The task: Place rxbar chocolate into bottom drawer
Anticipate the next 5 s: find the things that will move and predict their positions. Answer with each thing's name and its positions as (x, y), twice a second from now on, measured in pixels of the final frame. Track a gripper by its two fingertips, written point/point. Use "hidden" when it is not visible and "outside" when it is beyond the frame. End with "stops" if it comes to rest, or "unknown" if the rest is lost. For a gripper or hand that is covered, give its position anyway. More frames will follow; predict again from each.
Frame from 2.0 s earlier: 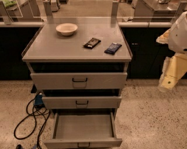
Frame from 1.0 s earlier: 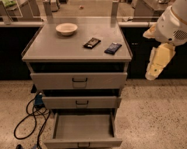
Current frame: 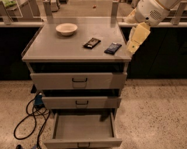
robot gripper with yellow fingers: (128, 55)/(124, 20) (123, 53)/(118, 21) (109, 46)/(106, 20) (98, 37)/(96, 14) (99, 35)/(102, 14) (100, 38)/(110, 19) (100, 42)/(114, 24) (99, 43)/(113, 24) (94, 40)/(107, 23) (89, 38)/(102, 23) (87, 43)/(98, 28)

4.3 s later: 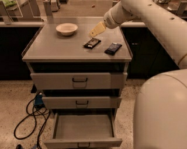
black chocolate rxbar: (92, 43) (92, 43) (92, 43) (92, 43) (92, 43) (92, 43) (92, 43) (92, 43) (91, 43) (91, 43) (86, 41)
robot gripper with yellow fingers: (90, 36)/(103, 21) (88, 42)/(100, 26) (86, 47)/(96, 31) (84, 51)/(93, 35) (84, 52)/(93, 36) (84, 52)/(93, 36) (84, 51)/(92, 37) (85, 51)/(91, 38) (86, 49)/(89, 41) (88, 47)/(88, 43) (83, 44)/(83, 40)

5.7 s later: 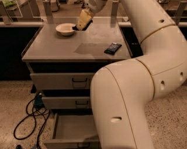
black chocolate rxbar: (83, 25) (85, 20) (88, 15) (96, 3) hidden hidden hidden hidden (166, 29) (166, 34) (165, 38)
robot gripper with yellow fingers: (79, 29)/(79, 25) (82, 24)/(82, 20) (84, 20)/(84, 15) (92, 8)/(92, 3) outside outside outside outside (158, 34)/(158, 30) (158, 38)/(158, 34) (158, 42)/(157, 38)

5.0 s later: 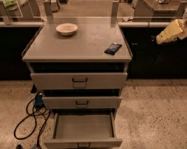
black chocolate rxbar: (165, 38) (166, 59) (170, 78) (164, 82) (150, 95) (147, 96) (144, 97) (137, 100) (134, 102) (127, 106) (123, 110)
robot gripper with yellow fingers: (158, 42)/(157, 38) (161, 62)/(160, 58) (166, 79)/(166, 76) (161, 83)/(161, 80) (149, 97)/(150, 93) (146, 98)/(147, 94) (143, 100)/(144, 94) (136, 103)/(138, 97) (133, 106)/(136, 99) (126, 111)/(129, 102) (121, 116)/(125, 106)

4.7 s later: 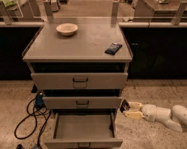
black chocolate rxbar: (125, 107) (122, 111) (118, 116) (118, 114) (117, 115) (112, 115) (111, 115) (110, 116) (105, 121) (103, 123) (101, 123)
robot gripper with yellow fingers: (124, 113)/(127, 104) (120, 118)/(124, 107) (116, 122)/(121, 111) (115, 121)/(121, 109) (114, 121)/(120, 110) (110, 120)/(115, 109) (109, 121)/(114, 110) (108, 121)/(113, 110) (102, 126)/(107, 116) (100, 128)/(105, 118) (99, 129)/(104, 118)

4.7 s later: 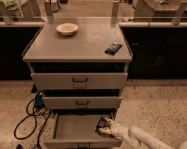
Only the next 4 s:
robot gripper with yellow fingers: (99, 129)/(105, 118) (98, 128)/(103, 117) (97, 127)/(102, 116) (97, 127)/(101, 116) (97, 127)/(102, 117) (98, 127)/(103, 118) (98, 127)/(103, 118) (98, 127)/(103, 117) (97, 131)/(104, 114)

